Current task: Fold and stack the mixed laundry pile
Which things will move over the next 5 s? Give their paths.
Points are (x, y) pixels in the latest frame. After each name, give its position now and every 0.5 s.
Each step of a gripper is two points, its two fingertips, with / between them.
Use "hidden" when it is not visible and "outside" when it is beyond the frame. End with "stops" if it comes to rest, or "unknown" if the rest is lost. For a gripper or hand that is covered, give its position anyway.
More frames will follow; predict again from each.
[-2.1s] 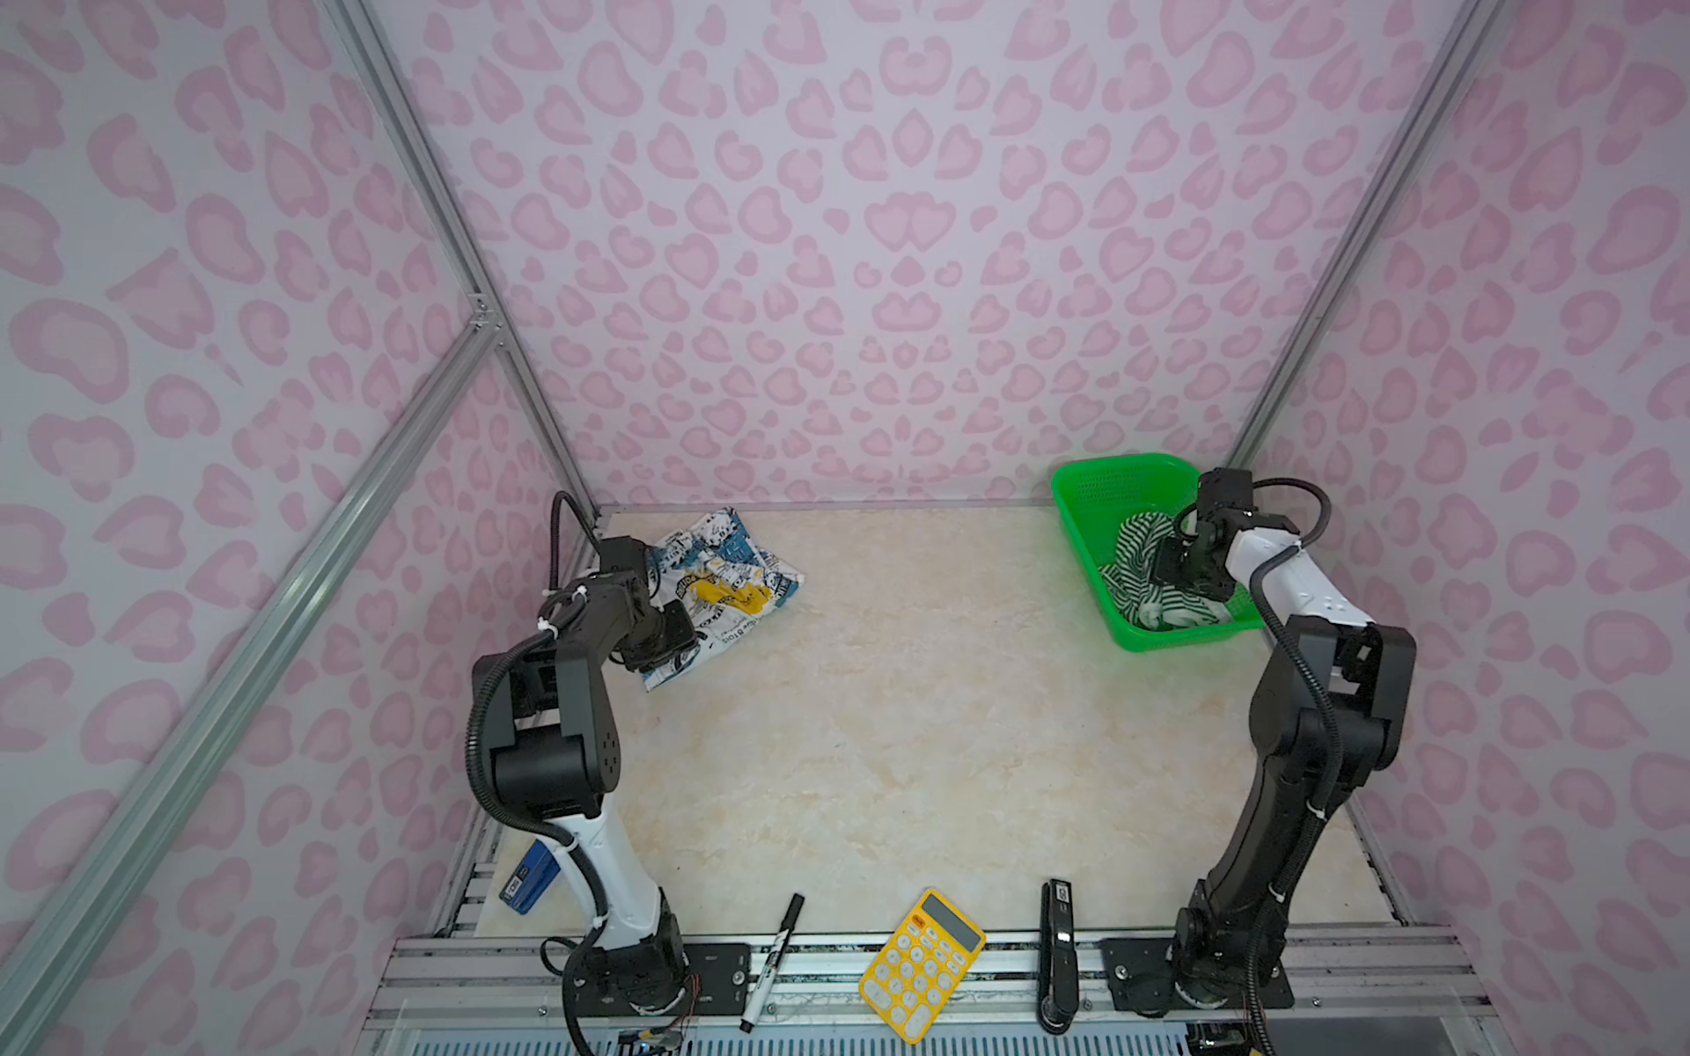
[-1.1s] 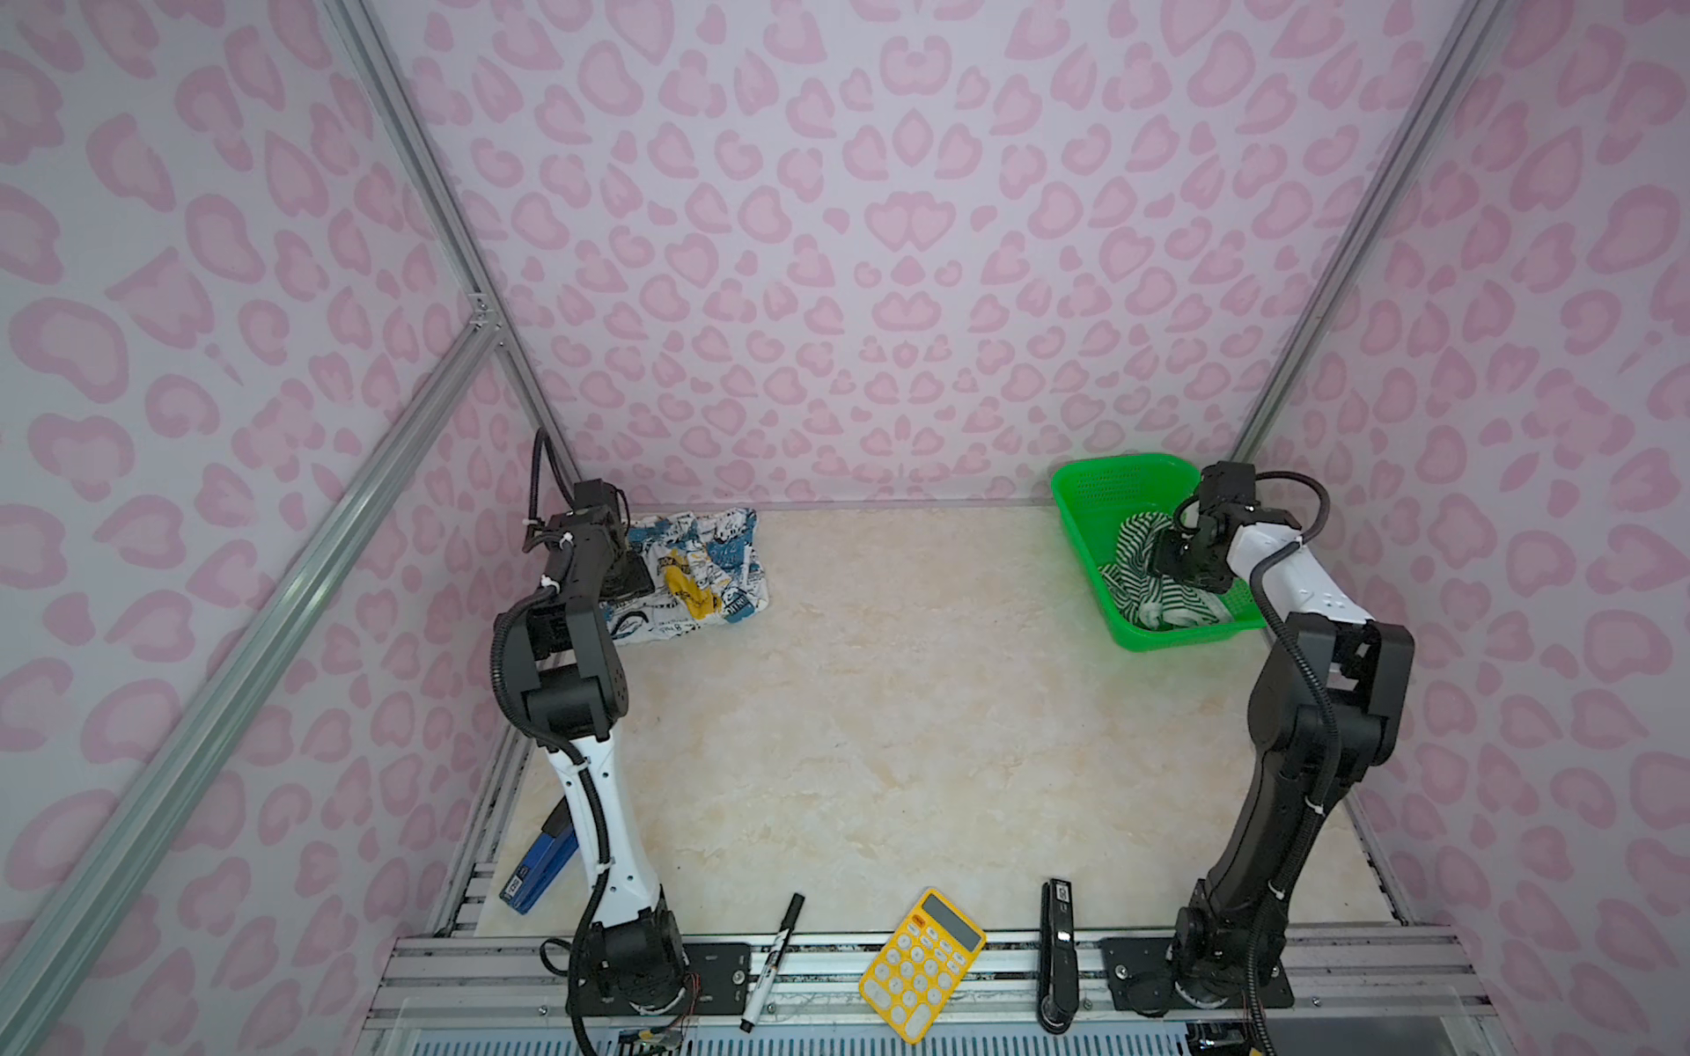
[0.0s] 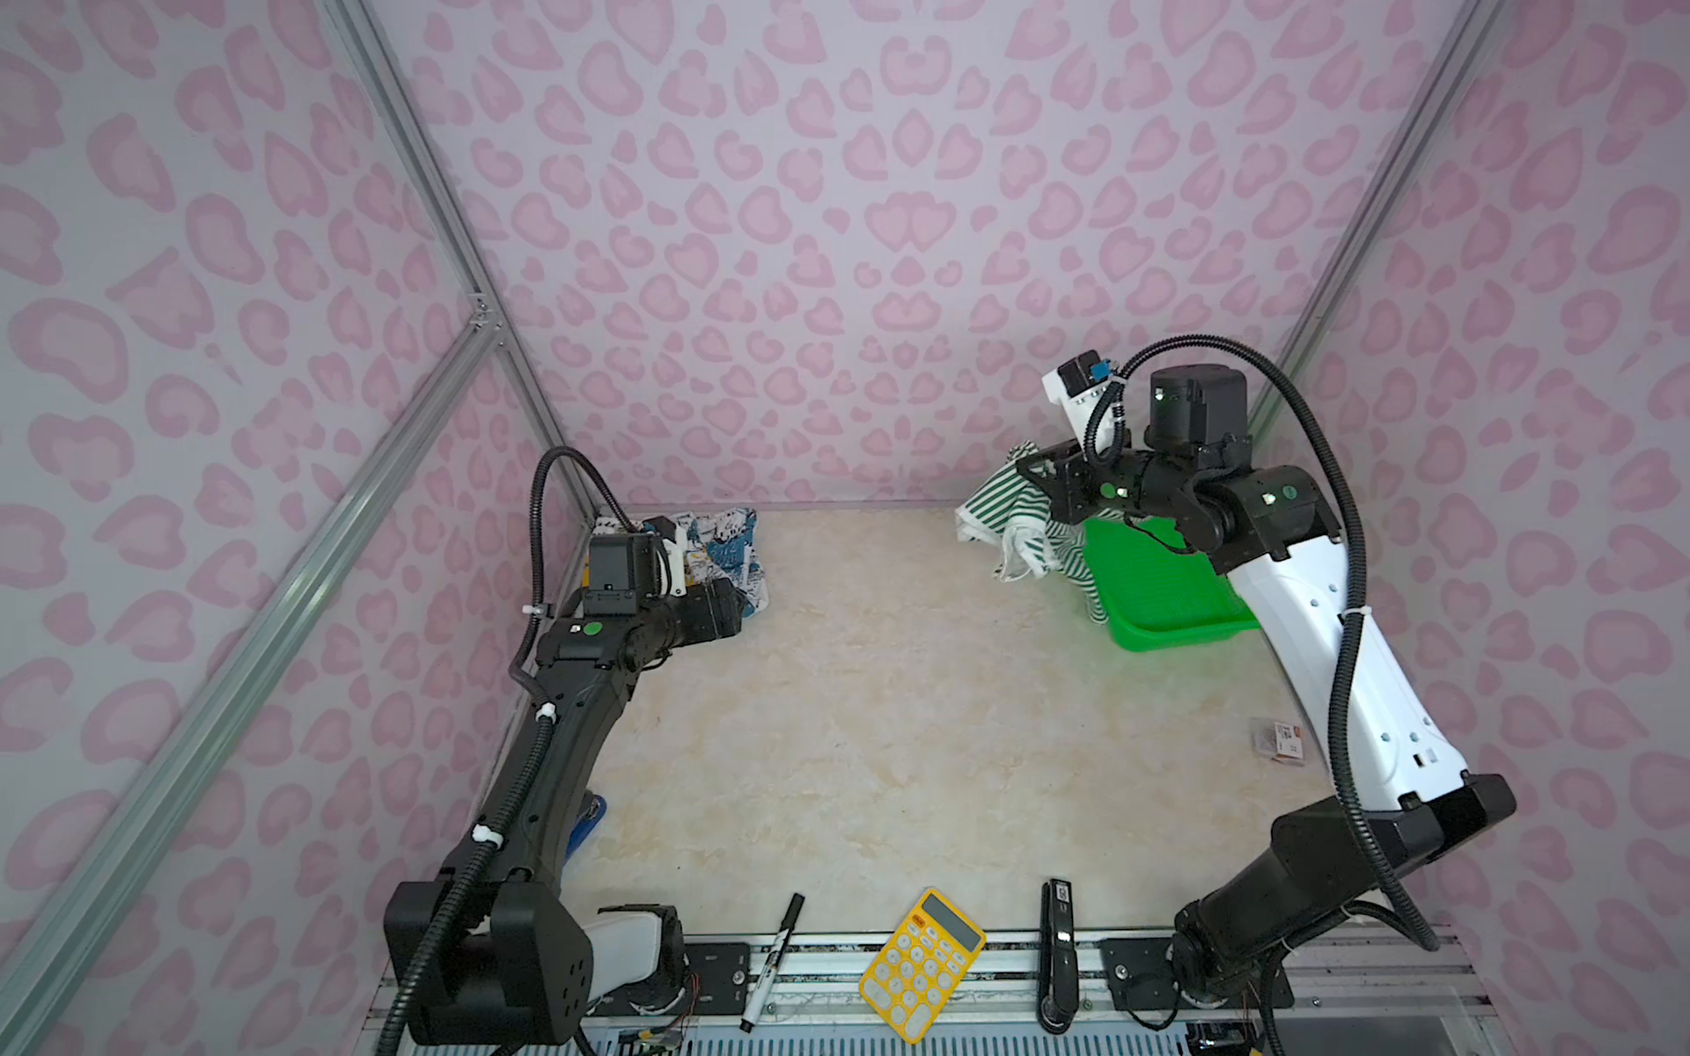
green and white striped tank top: (1030, 525) (933, 615) (934, 642) (906, 647) (895, 645) (912, 629) (929, 597) (945, 620) (940, 647) stops
robot's left gripper: (688, 611)/(742, 599) (775, 656)/(820, 658) (873, 684)/(901, 692) (809, 688)/(850, 685) (789, 709)/(831, 706) (818, 660)/(826, 660) (806, 563)/(808, 564) (760, 620)/(793, 629) (806, 731)/(839, 734) (833, 696)/(862, 688) (845, 694)/(851, 692)
robot's right gripper: (1021, 465)/(1022, 464) (992, 601)/(1011, 598) (1005, 686)/(1031, 682) (946, 714)/(972, 714) (941, 698)/(945, 698) (950, 637)/(951, 637) (1017, 555)/(1017, 555) (1034, 557)/(1035, 557) (1041, 641)/(1041, 641) (1039, 658)/(1040, 658) (1038, 659)/(1039, 659)

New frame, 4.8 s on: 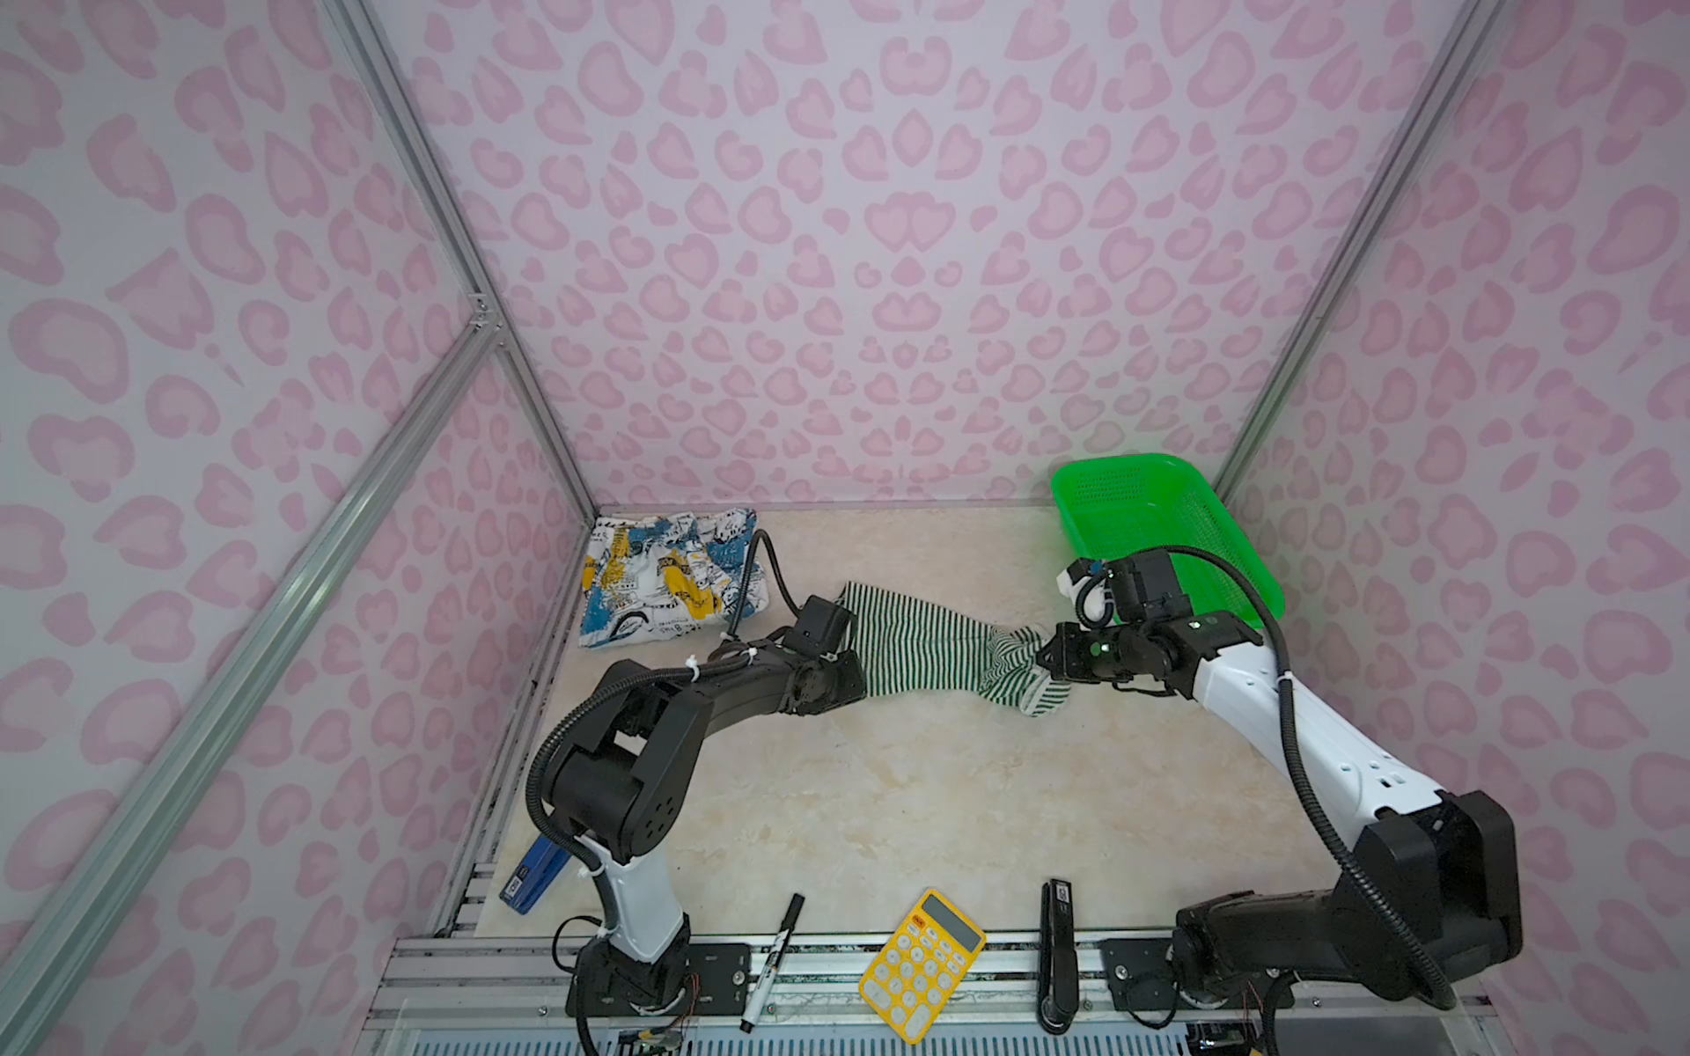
green and white striped tank top: (937, 649) (917, 661) (897, 672) (889, 686) (898, 702) (898, 702) (898, 702) (898, 702) (898, 700) (906, 657) (905, 523)
robot's left gripper: (841, 693)/(860, 686) (832, 674)/(832, 674) (788, 641)/(788, 641) (779, 593)/(779, 593) (783, 672)/(783, 672) (784, 667)/(784, 667) (781, 662)/(781, 662) (780, 663)/(780, 663) (774, 651)/(774, 651) (760, 579)/(760, 579) (739, 409)/(739, 409)
robot's right gripper: (1039, 658)/(1039, 658) (1040, 648)/(1040, 648) (1041, 651)/(1042, 651) (1031, 668)/(1031, 668) (997, 749)/(1021, 753) (1017, 751)/(1018, 751) (1025, 747)/(1047, 749) (1007, 733)/(1027, 736) (1020, 702)/(1021, 703) (1041, 617)/(1042, 617) (1032, 417)/(1033, 417)

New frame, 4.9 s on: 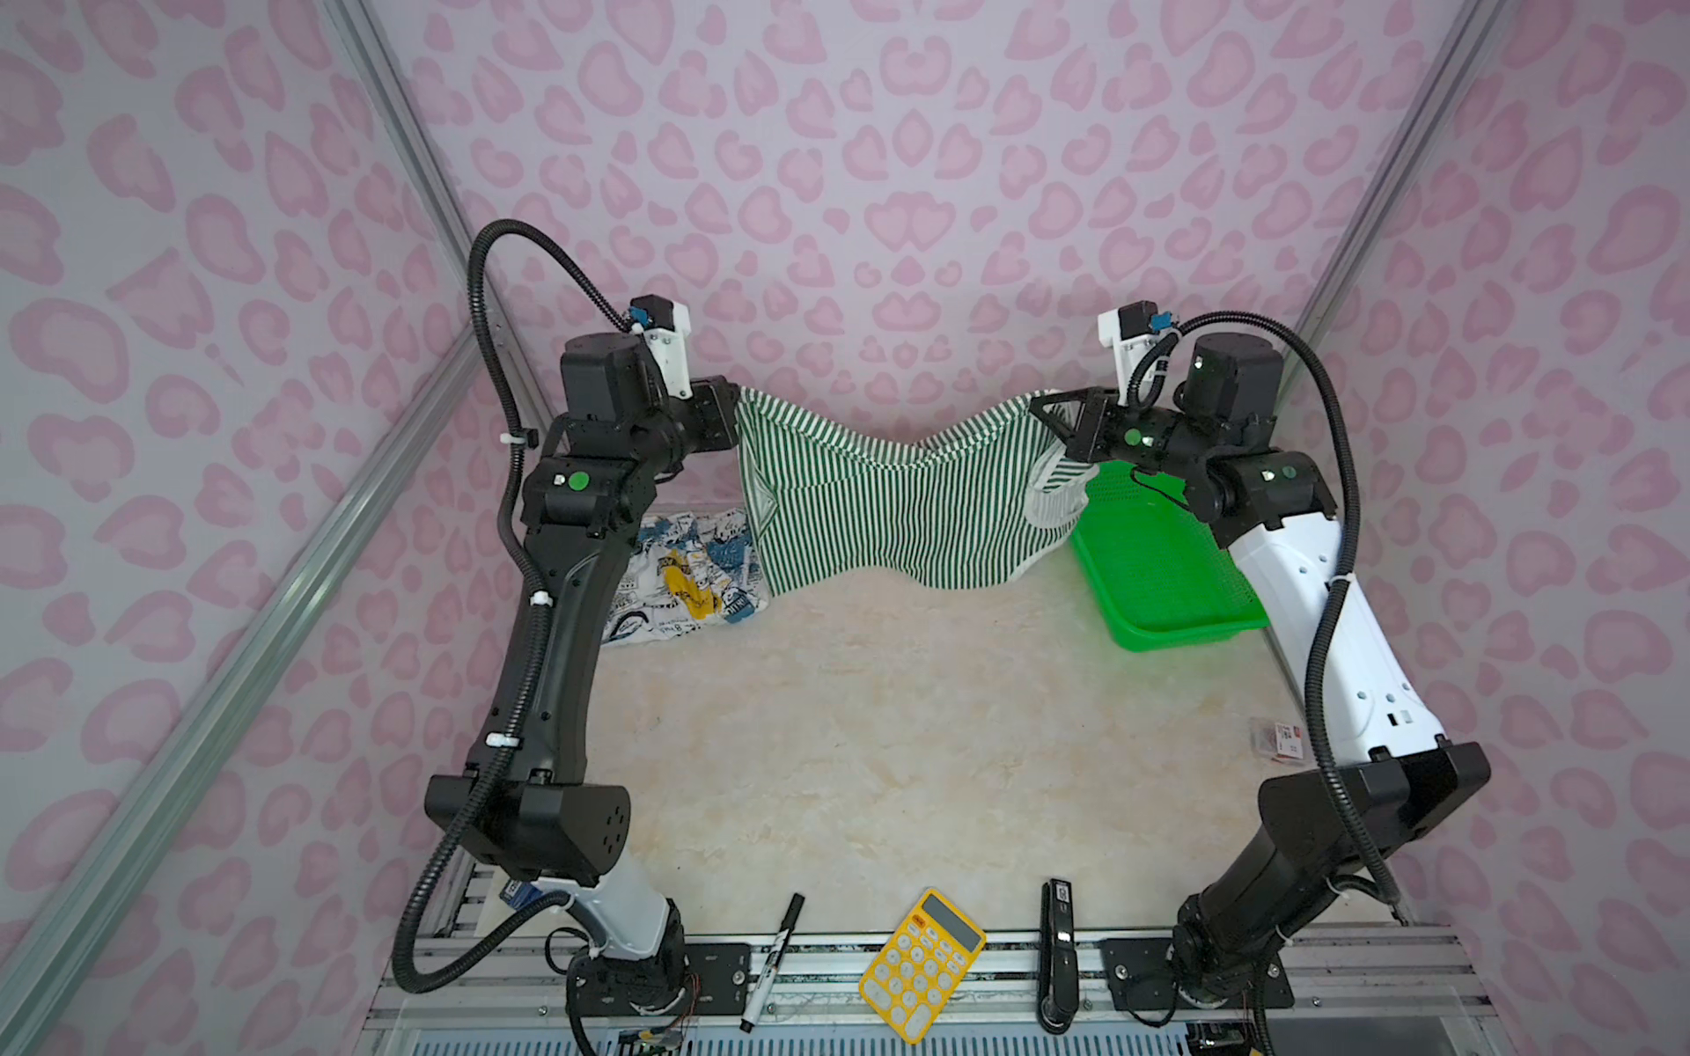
green and white striped tank top: (906, 499) (903, 618) (909, 654) stops
robot's left gripper: (738, 392)/(738, 392) (764, 658)/(764, 658) (759, 744)/(759, 744) (767, 687)/(767, 687) (758, 681)/(758, 681) (740, 683)/(745, 682) (704, 699)/(739, 686) (732, 723)/(746, 717) (731, 722)/(732, 722) stops
robot's right gripper: (1033, 406)/(1033, 406) (1023, 671)/(1023, 671) (1038, 749)/(1039, 749) (1028, 696)/(1030, 696) (1029, 671)/(1059, 673) (1067, 756)/(1103, 759) (1066, 769)/(1098, 771) (1073, 765)/(1090, 765) (1093, 733)/(1094, 733) (1100, 691)/(1101, 691) (1079, 655)/(1103, 652)

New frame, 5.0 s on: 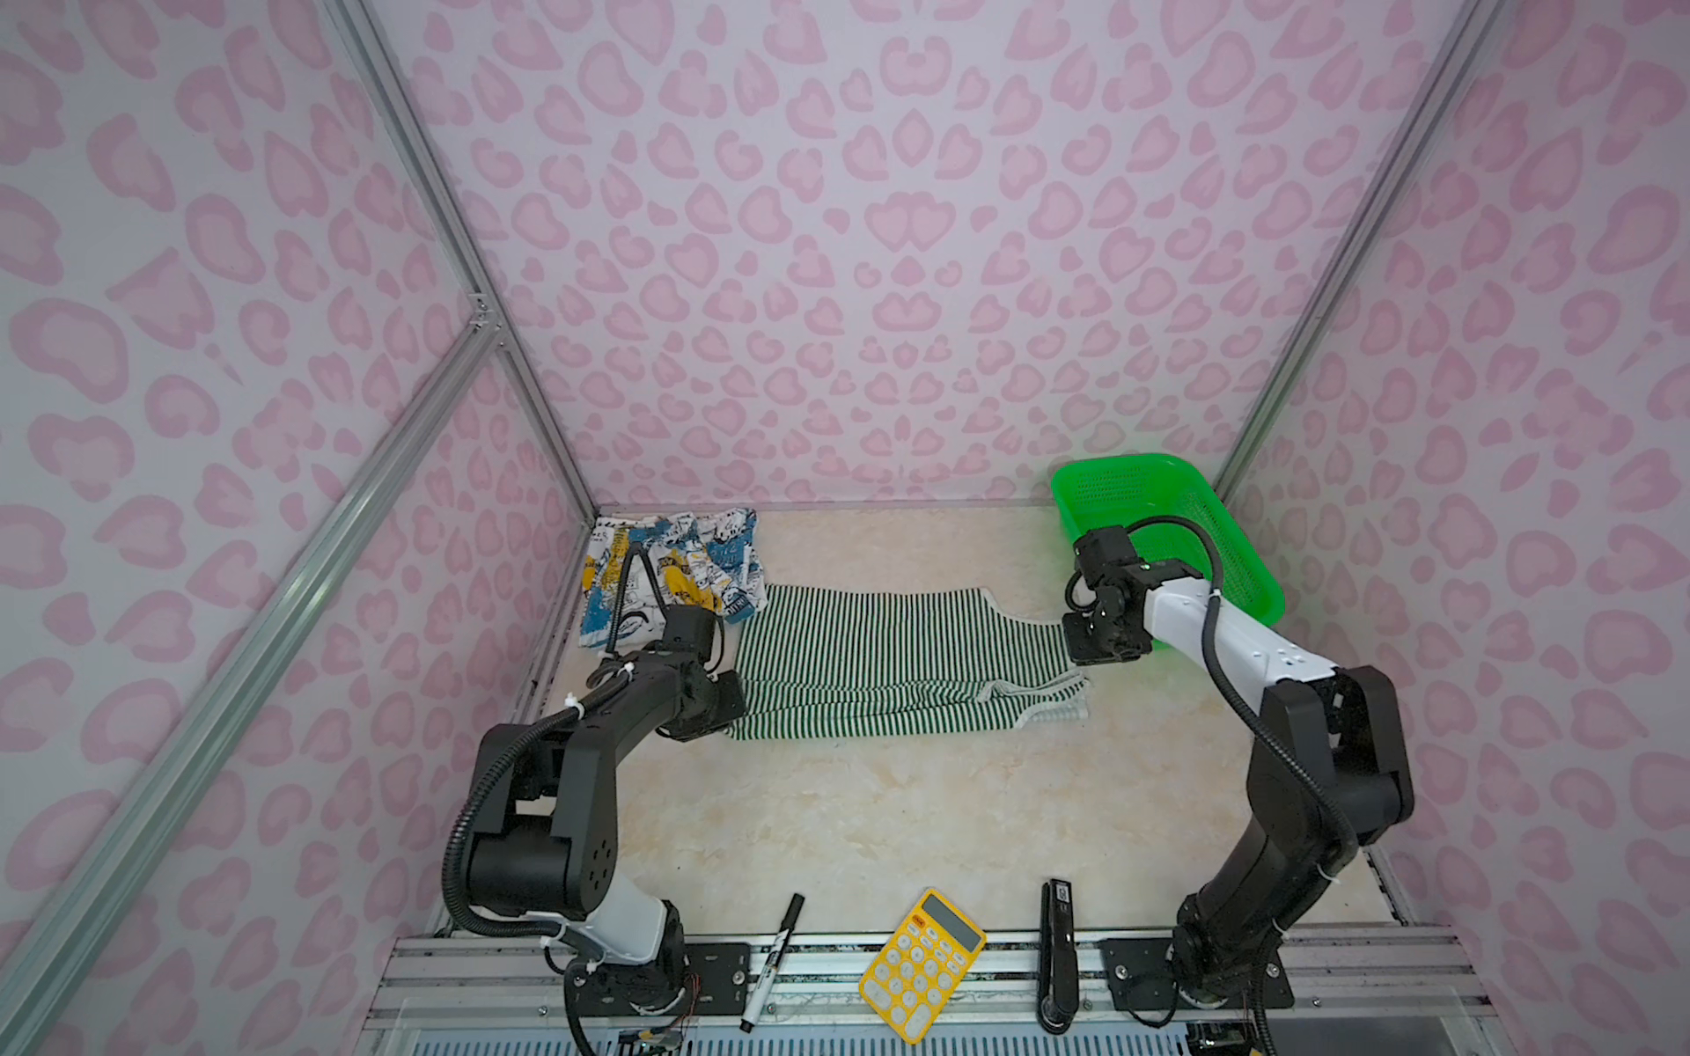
robot's right gripper: (1079, 655)/(1103, 652) (983, 707)/(1004, 695) (974, 679)/(981, 675) (994, 654)/(1009, 649) (955, 684)/(964, 682) (1033, 678)/(1063, 678) (1048, 695)/(1073, 700) (1076, 680)/(1077, 680) (1098, 748)/(1099, 748) (1096, 732)/(1120, 740) (1094, 729)/(1121, 735)

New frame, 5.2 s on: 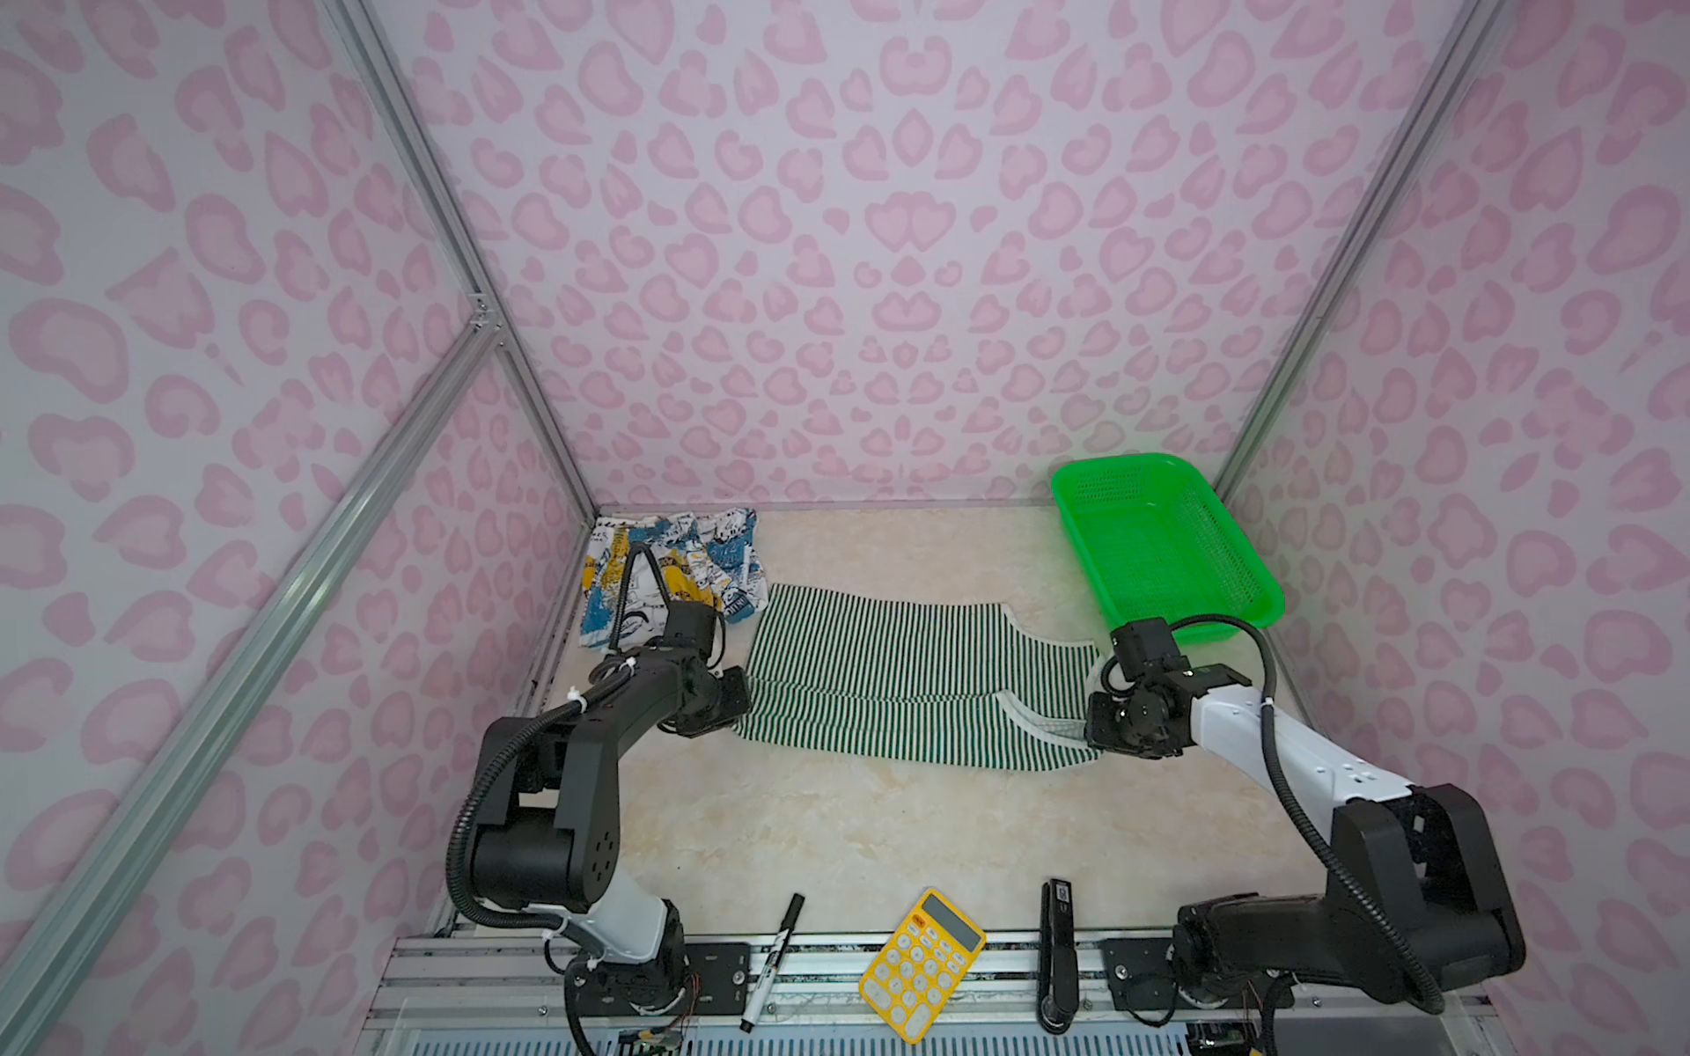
robot's left gripper: (735, 714)/(736, 714) (735, 711)/(736, 711) (719, 718)/(748, 707) (719, 685)/(749, 675) (737, 688)/(755, 682) (748, 693)/(749, 693) (744, 684)/(752, 681) (758, 681)/(781, 674) (764, 687)/(780, 684) (777, 695)/(790, 693) (766, 678)/(767, 678)
robot's right gripper: (1088, 734)/(1119, 739) (1116, 732)/(1117, 732) (1118, 743)/(1141, 751) (1092, 713)/(1112, 716) (1004, 727)/(1028, 721) (1009, 717)/(1010, 717) (1002, 691)/(1003, 691) (1016, 693)/(1016, 693) stops

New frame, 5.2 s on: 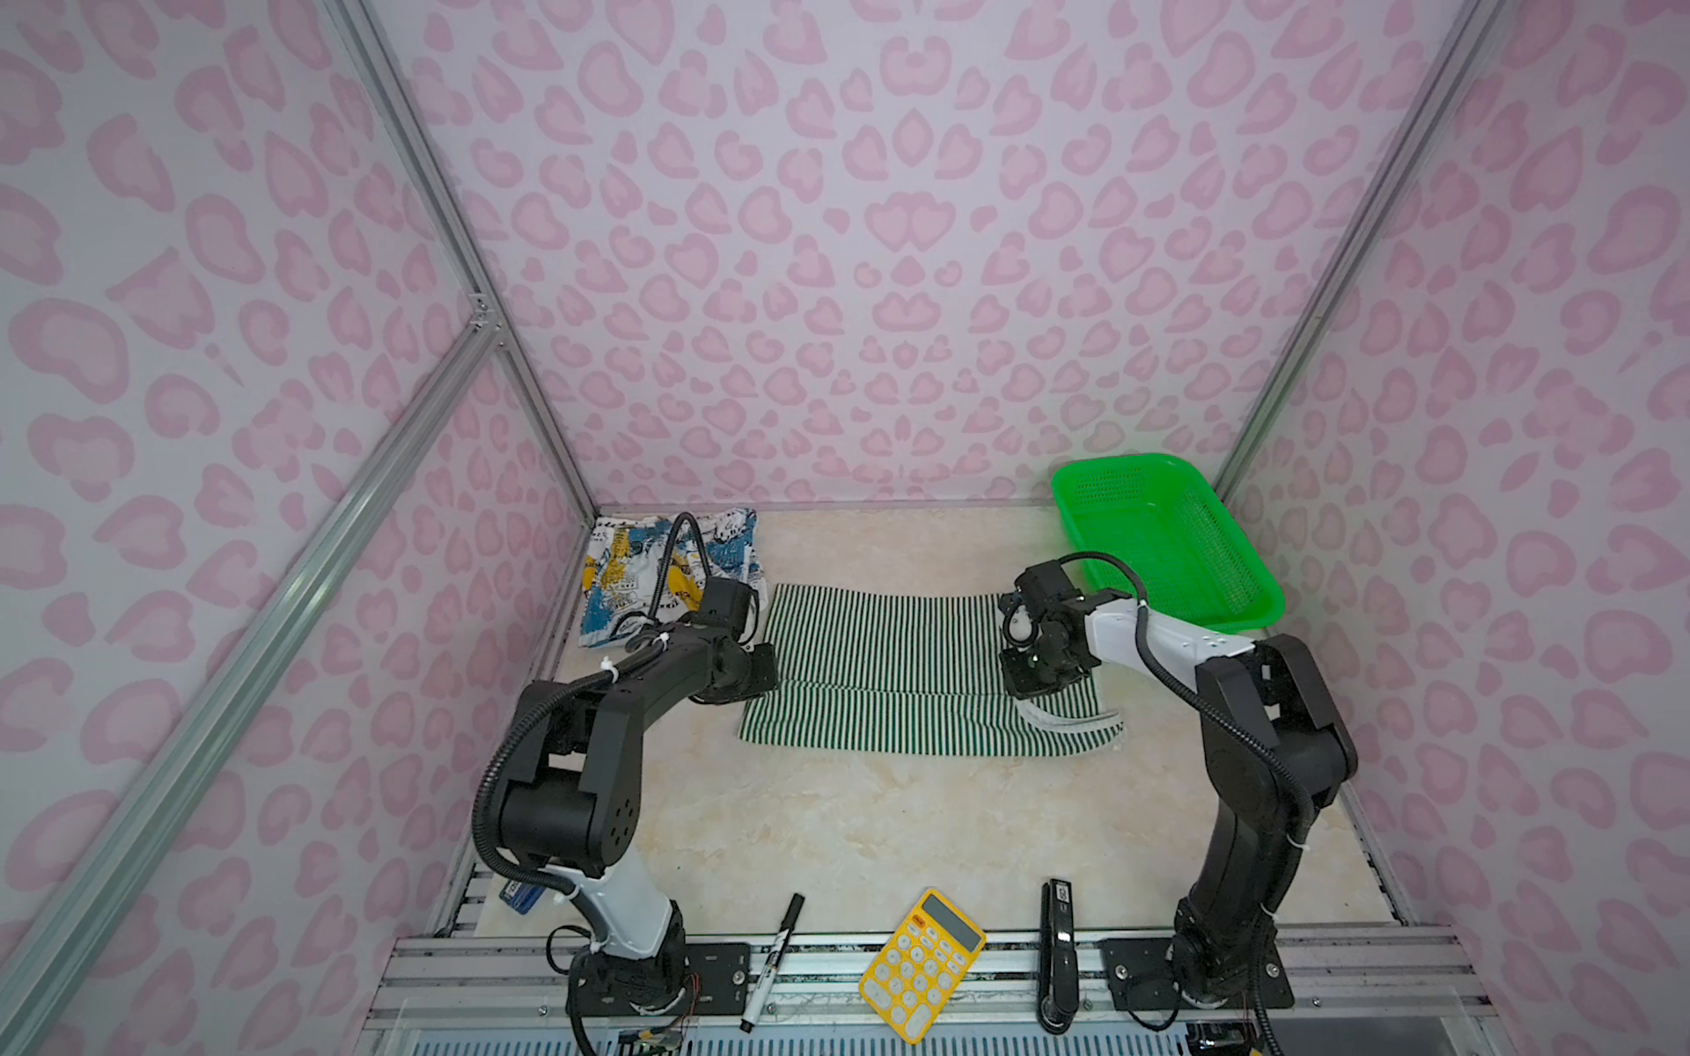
green and white striped tank top: (922, 676) (916, 676) (916, 676) (917, 677) (922, 687) (927, 707) (933, 731) stops
robot's left gripper: (760, 684)/(761, 684) (739, 643)/(775, 636) (758, 582)/(785, 578) (779, 594)/(801, 591) (782, 593)/(805, 589) (804, 598)/(814, 597) (791, 650)/(792, 650) (763, 638)/(787, 633) (764, 643)/(785, 641) (773, 647)/(780, 646) (770, 632)/(770, 632)
robot's right gripper: (1011, 690)/(1020, 688) (999, 604)/(1021, 600) (979, 593)/(999, 591) (989, 599)/(995, 599) (1000, 628)/(1000, 628) (1005, 651)/(1006, 651) (1011, 657)/(1012, 657) (1000, 649)/(1001, 649) (998, 646)/(998, 646) (997, 643)/(997, 643) (992, 622)/(993, 622)

